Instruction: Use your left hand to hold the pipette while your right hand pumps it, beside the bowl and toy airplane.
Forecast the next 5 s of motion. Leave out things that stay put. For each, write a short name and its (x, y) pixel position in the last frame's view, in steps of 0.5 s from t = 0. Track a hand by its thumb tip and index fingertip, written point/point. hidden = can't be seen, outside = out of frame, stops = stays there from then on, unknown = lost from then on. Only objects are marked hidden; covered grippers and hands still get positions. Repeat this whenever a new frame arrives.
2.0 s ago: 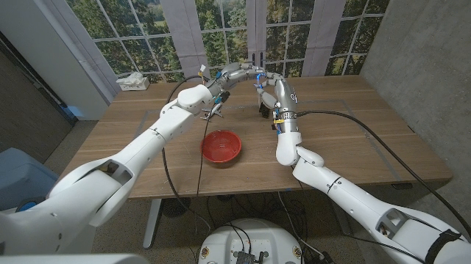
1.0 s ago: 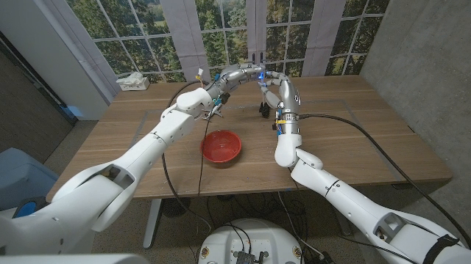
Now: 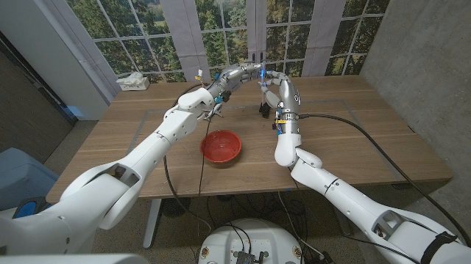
clear plastic pipette: (263, 87) (262, 87) (262, 87) (261, 87) (258, 88) (254, 89) (248, 92) (243, 95) (236, 99) (228, 103) (219, 106)
left robot hand: (263, 73)/(263, 65) (263, 72)/(263, 65) (263, 71)/(264, 64) (263, 71)/(264, 64) (260, 71)/(260, 66) (256, 73)/(255, 68) (250, 76)/(250, 71) (244, 79)/(244, 73) (237, 83)/(238, 78) (228, 85)/(229, 81) (221, 88)/(221, 84)
right robot hand: (266, 73)/(263, 80) (269, 73)/(266, 78) (272, 73)/(269, 76) (275, 73)/(272, 74) (277, 73)/(275, 76) (282, 73)/(279, 77) (289, 72)/(282, 78) (295, 71)/(284, 78) (299, 72)/(285, 78) stops

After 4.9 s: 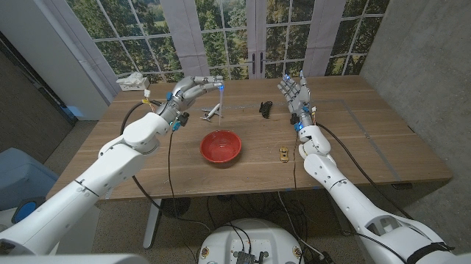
clear plastic pipette: (221, 106) (213, 108) (209, 110) stops
left robot hand: (222, 88)/(222, 84) (216, 89)/(216, 87) (212, 92)/(212, 90) (212, 95)/(213, 93) (213, 96)/(214, 95) stops

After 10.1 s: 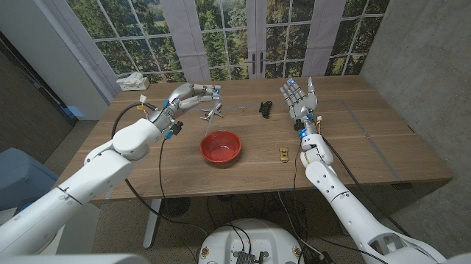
clear plastic pipette: (211, 114) (214, 114) (215, 112) (215, 109) (215, 107) (217, 104) (219, 102) (220, 103) (221, 106) (223, 110) (224, 114)
left robot hand: (217, 94)/(219, 98) (218, 95)/(219, 99) (217, 93)/(219, 97) (217, 91)/(218, 92) (217, 89)/(217, 87) (217, 87)/(217, 83) (220, 85)/(220, 82) (220, 87)/(221, 83) (221, 91)/(222, 87) (222, 97)/(224, 92) (222, 102)/(226, 96)
right robot hand: (310, 78)/(291, 79) (310, 78)/(291, 79) (309, 77)/(291, 79) (305, 75)/(287, 78) (302, 73)/(284, 77) (298, 71)/(280, 76) (293, 69)/(276, 75) stops

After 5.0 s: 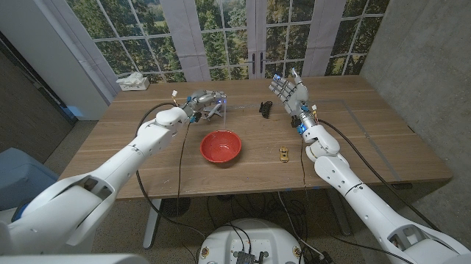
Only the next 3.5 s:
clear plastic pipette: (224, 114) (227, 118) (234, 119) (239, 120) stops
left robot hand: (222, 102)/(226, 96) (222, 105)/(228, 98) (222, 101)/(229, 94) (221, 94)/(226, 84) (221, 90)/(221, 80) (220, 88)/(217, 79) (213, 88)/(211, 80) (206, 89)/(202, 81)

